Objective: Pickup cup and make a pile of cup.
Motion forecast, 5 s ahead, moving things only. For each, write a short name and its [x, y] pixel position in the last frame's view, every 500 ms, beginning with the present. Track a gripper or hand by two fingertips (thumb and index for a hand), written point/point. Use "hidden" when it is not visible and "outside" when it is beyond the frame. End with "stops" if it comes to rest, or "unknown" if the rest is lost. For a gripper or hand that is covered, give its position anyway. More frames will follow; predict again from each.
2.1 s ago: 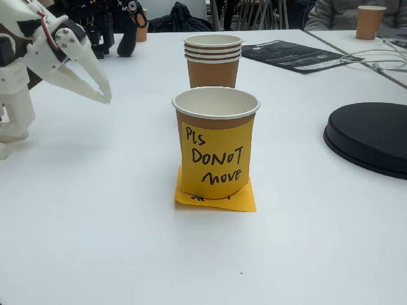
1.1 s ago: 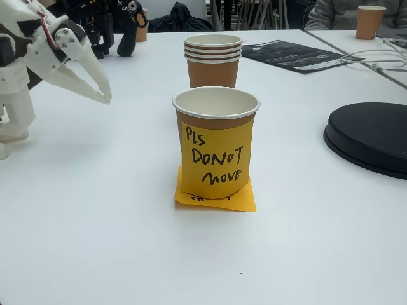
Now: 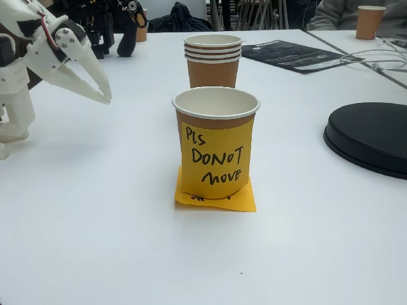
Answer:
human hand: outside [117, 21]/[129, 29] [123, 19]/[136, 27] [131, 16]/[144, 22] [130, 8]/[143, 13] outside outside outside outside outside outside
gripper: [111, 108]/[111, 108] [111, 108]/[111, 108] [111, 108]/[111, 108] [111, 108]/[111, 108] [110, 108]/[110, 108] [119, 68]/[119, 68] [150, 12]/[150, 12] outside [162, 1]/outside [179, 22]/[194, 14] [173, 36]/[190, 27]

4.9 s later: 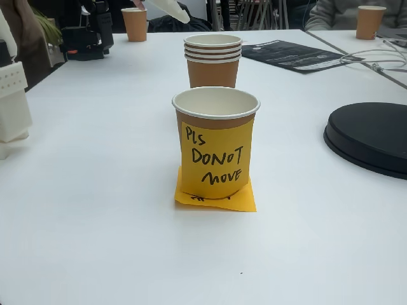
gripper: [185, 28]/[200, 19] [145, 50]/[166, 39] [141, 60]/[168, 45] [143, 80]/[170, 63] [148, 98]/[174, 79] [158, 104]/[182, 85] [159, 119]/[183, 98] [179, 125]/[200, 104] [179, 127]/[195, 110] [178, 128]/[180, 126] [178, 127]/[178, 127]

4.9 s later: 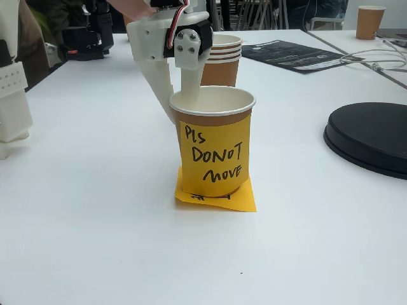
paper cup with yellow note: [213, 140] [215, 121] [226, 52] [226, 8] hidden hidden hidden [196, 1] [197, 4] [198, 8] [199, 13]
gripper: [178, 127]/[178, 127] [180, 116]/[180, 116] [183, 45]/[183, 45] outside outside outside outside outside outside outside [170, 4]/[170, 4]

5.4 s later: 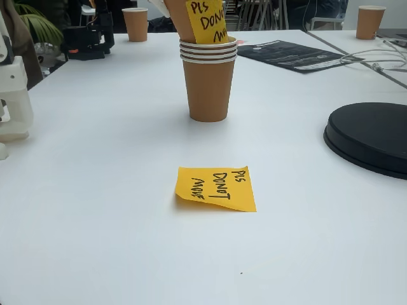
paper cup with yellow note: [199, 18] [208, 62] stops
human hand: outside outside outside outside [125, 17]/[139, 6] [122, 22]/[139, 5] [121, 17]/[138, 6] [123, 14]/[138, 11] [126, 15]/[140, 16] [126, 21]/[139, 25] [126, 21]/[139, 25]
gripper: [172, 9]/[171, 9] [172, 11]/[163, 3] [172, 10]/[163, 3] [171, 17]/[167, 9] [138, 34]/[142, 24] [118, 48]/[124, 36] [104, 57]/[106, 55] [104, 69]/[104, 69] [98, 98]/[98, 98] [96, 114]/[96, 114] [100, 111]/[100, 111]

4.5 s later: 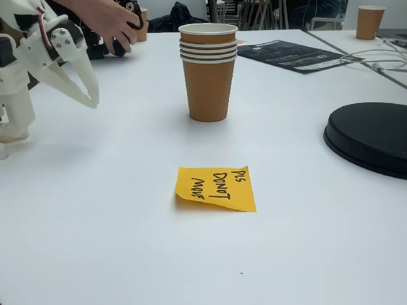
human hand: [126, 21]/[139, 25] [126, 21]/[139, 25] [121, 21]/[134, 26] [114, 20]/[127, 27] outside outside outside outside outside outside outside

